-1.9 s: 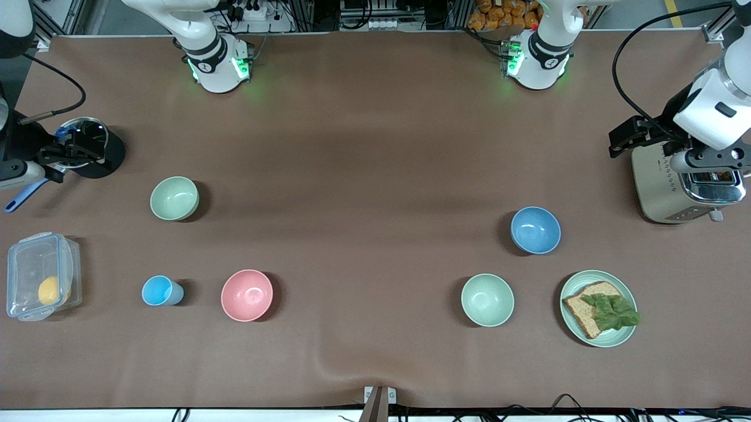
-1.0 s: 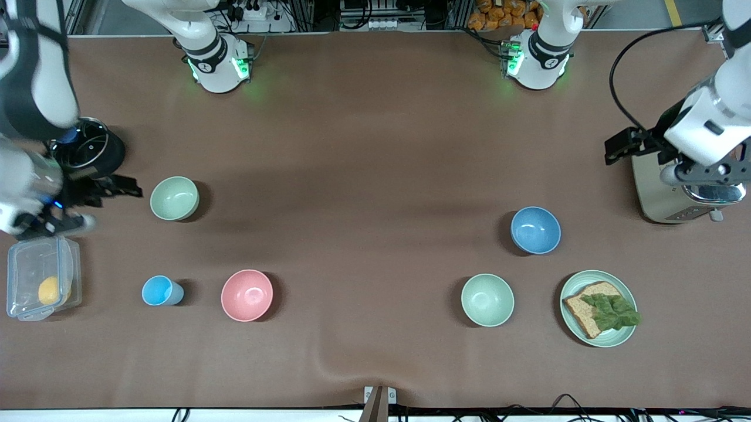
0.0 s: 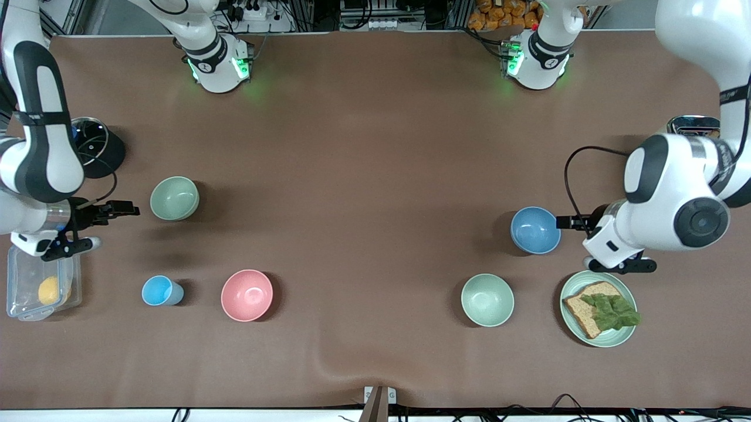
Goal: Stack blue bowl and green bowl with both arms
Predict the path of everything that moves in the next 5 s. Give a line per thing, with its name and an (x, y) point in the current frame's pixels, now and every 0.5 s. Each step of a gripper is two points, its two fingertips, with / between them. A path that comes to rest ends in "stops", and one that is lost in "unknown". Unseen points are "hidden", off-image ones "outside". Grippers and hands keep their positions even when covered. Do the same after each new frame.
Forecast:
green bowl: (175, 198) (175, 198) (175, 198) (177, 196) (182, 192) (219, 188) (276, 188) (340, 192) (370, 196) (380, 197) (381, 197)
blue bowl: (535, 230) (535, 230) (535, 230) (535, 230) (535, 230) (535, 230) (536, 230) (541, 236) (557, 245) (535, 244) (532, 249)
robot's left gripper: (563, 223)/(601, 222) (565, 230)/(602, 230) (549, 235)/(583, 236) (546, 233)/(578, 233) (537, 227)/(567, 227) (537, 228)/(567, 227) (550, 234)/(569, 232) (559, 236)/(561, 236) (579, 243)/(580, 242) (552, 239)/(554, 239) (548, 243)/(549, 243)
robot's right gripper: (107, 221)/(136, 211) (121, 218)/(148, 210) (145, 211)/(167, 205) (159, 206)/(160, 205) (156, 200)/(157, 200) (197, 192)/(198, 192) (251, 185)/(252, 185) (318, 184)/(319, 185) (349, 187)/(350, 187) (362, 186)/(366, 188) (338, 180)/(358, 196)

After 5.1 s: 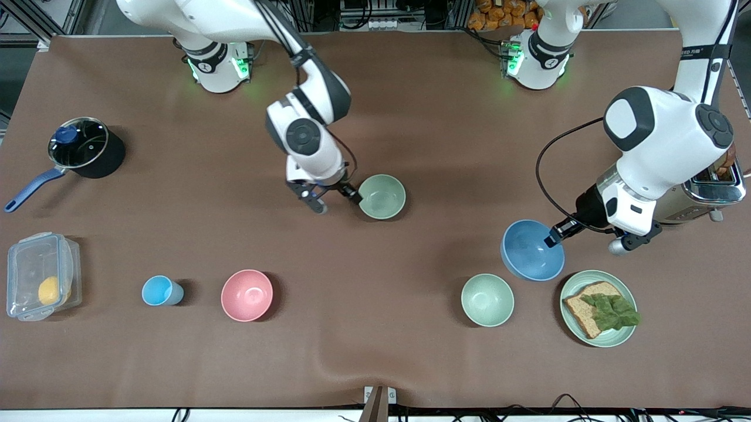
blue bowl: (533, 250) (539, 254) (500, 239) (463, 224) (431, 212) (399, 200) (384, 196) stops
robot's left gripper: (549, 244)/(550, 244) (553, 248)/(555, 248) (536, 244)/(537, 243) (466, 207)/(468, 207) (426, 182)/(428, 182) (414, 190)/(416, 189) (404, 193)/(406, 192) (400, 193)/(402, 193) (397, 194)/(404, 192) (389, 194)/(417, 187) (440, 215)/(474, 202)
robot's right gripper: (331, 180)/(353, 199) (324, 177)/(337, 205) (344, 188)/(349, 217) (352, 190)/(356, 219) (354, 190)/(358, 218) (354, 190)/(358, 218) (356, 189)/(360, 217) (356, 189)/(360, 217) (356, 189)/(360, 217) (353, 189)/(358, 217) (344, 187)/(350, 215)

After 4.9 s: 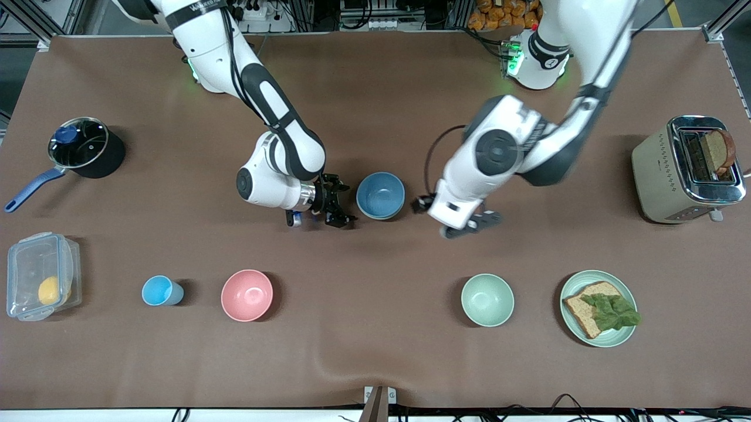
robot's left gripper: (421, 209)/(454, 199) (494, 227)/(529, 211) (554, 199)/(597, 188) (572, 150)/(620, 145) (606, 136)/(656, 134) (619, 138)/(669, 134) (613, 136)/(662, 135) (606, 143)/(655, 144) (610, 151)/(659, 152) stops
robot's right gripper: (348, 189)/(353, 216) (302, 179)/(315, 206) (249, 173)/(267, 198) (184, 178)/(207, 199) (176, 174)/(211, 186) (140, 184)/(183, 190) (92, 182)/(136, 180) (73, 176)/(118, 165) (79, 169)/(122, 154) stops

